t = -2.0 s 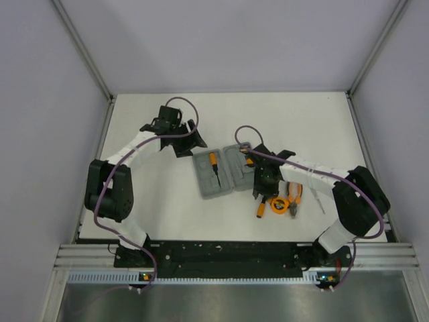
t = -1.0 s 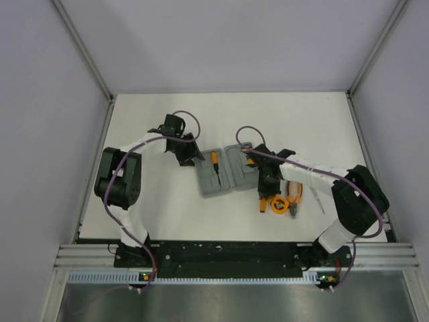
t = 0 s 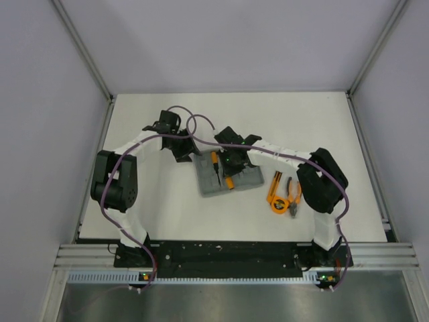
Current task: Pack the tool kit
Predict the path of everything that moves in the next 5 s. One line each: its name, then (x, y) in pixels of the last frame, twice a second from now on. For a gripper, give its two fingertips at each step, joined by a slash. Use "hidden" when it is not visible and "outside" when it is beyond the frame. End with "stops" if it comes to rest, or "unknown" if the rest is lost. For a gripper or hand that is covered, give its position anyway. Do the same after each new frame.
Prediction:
robot's left gripper: (192, 160)/(201, 154) (193, 160)/(201, 154) (193, 160)/(201, 154) (193, 160)/(201, 154) (199, 155)/(206, 150) (213, 147)/(216, 144) (218, 151)/(219, 150) stops

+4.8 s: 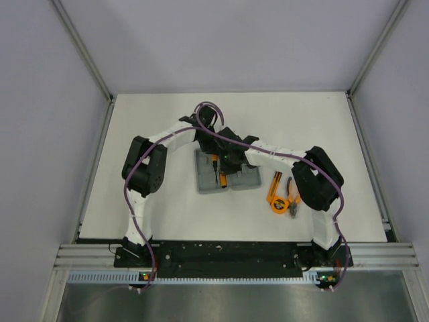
orange utility knife: (274, 187) (274, 187) (274, 187) (274, 187) (274, 185) (262, 177) (242, 164) (236, 164) (235, 167) stops
robot's left gripper: (218, 154)/(220, 153) (215, 140)/(220, 137) (193, 152)/(205, 147) (178, 155)/(194, 147) (177, 156)/(191, 148) (179, 156)/(194, 148) (181, 157)/(195, 149) stops
robot's right gripper: (223, 174)/(224, 174) (229, 158)/(232, 158) (268, 170)/(278, 173) (272, 179)/(281, 182) (274, 182)/(279, 183) (271, 159)/(275, 160) (240, 151)/(244, 151) (232, 161)/(236, 161) stops

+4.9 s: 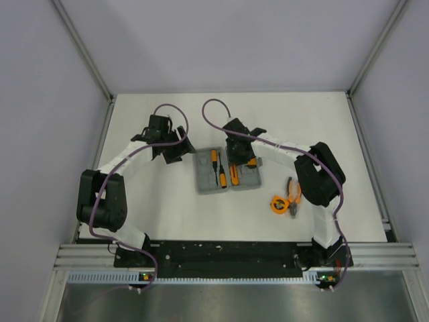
robot's left gripper: (182, 159)/(195, 151) (183, 164)/(197, 156) (187, 169)/(199, 161) stops
robot's right gripper: (231, 164)/(236, 164) (232, 164)/(235, 164) (230, 166)/(235, 166) (230, 166)/(237, 165) (230, 163)/(235, 163) (229, 164)/(231, 164) (230, 166)/(230, 166) (227, 165)/(227, 165) (226, 162)/(227, 161) (230, 167)/(232, 166) (231, 170)/(233, 170)

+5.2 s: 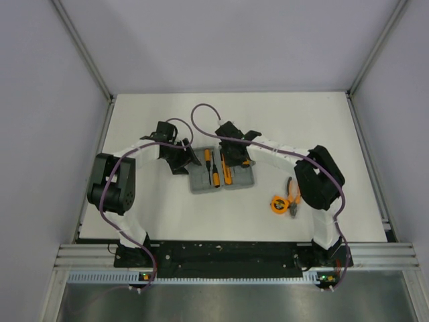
robot's right gripper: (230, 165)/(231, 164) (225, 163)/(226, 163) (224, 166)/(224, 166) (221, 166)/(222, 166) (219, 162)/(223, 161) (222, 157)/(227, 156) (225, 162)/(225, 162) (225, 159)/(226, 159) (223, 160)/(224, 159) (222, 160)/(223, 160) (221, 162)/(221, 162)

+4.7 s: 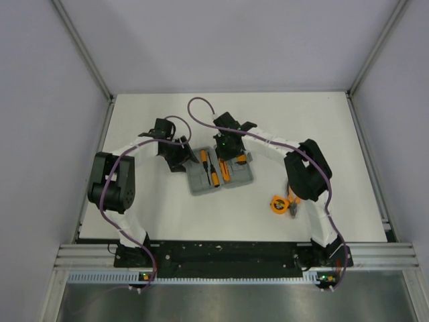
clear voltage tester pen: hidden hidden hidden (316, 197) (316, 197) (316, 197) (315, 196) (304, 187) (263, 163) (237, 155) (229, 158)
robot's left gripper: (187, 170)/(198, 162) (187, 170)/(198, 162) (186, 167)/(198, 159) (183, 165)/(196, 157) (178, 160)/(192, 151) (177, 163)/(191, 155) (178, 164)/(191, 156) (178, 164)/(191, 156) (177, 153)/(190, 147) (185, 149)/(197, 143) (188, 151)/(199, 145)
robot's right gripper: (221, 161)/(222, 161) (221, 162)/(221, 162) (216, 152)/(217, 152) (234, 145)/(239, 145) (286, 177)/(296, 180) (311, 190)/(322, 195) (310, 190)/(318, 193) (312, 186)/(312, 187) (273, 138)/(273, 138) (232, 154)/(233, 154) (226, 153)/(226, 153)

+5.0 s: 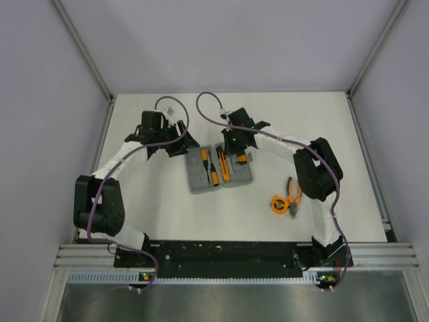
robot's left gripper: (188, 151)/(199, 145) (188, 152)/(199, 146) (189, 152)/(199, 146) (196, 143)/(202, 138) (222, 140)/(225, 138) (225, 146)/(228, 145) (229, 151)/(230, 151) (229, 151)/(229, 151) (229, 151)/(230, 151) (231, 154)/(232, 153) (230, 147)/(234, 146)
robot's right gripper: (226, 154)/(226, 154) (226, 152)/(227, 152) (226, 153)/(227, 152) (229, 153)/(234, 152) (235, 164)/(237, 164) (231, 165)/(232, 165) (234, 168)/(234, 168) (233, 168)/(234, 168) (233, 169)/(233, 169) (235, 169)/(235, 169) (230, 158)/(231, 158)

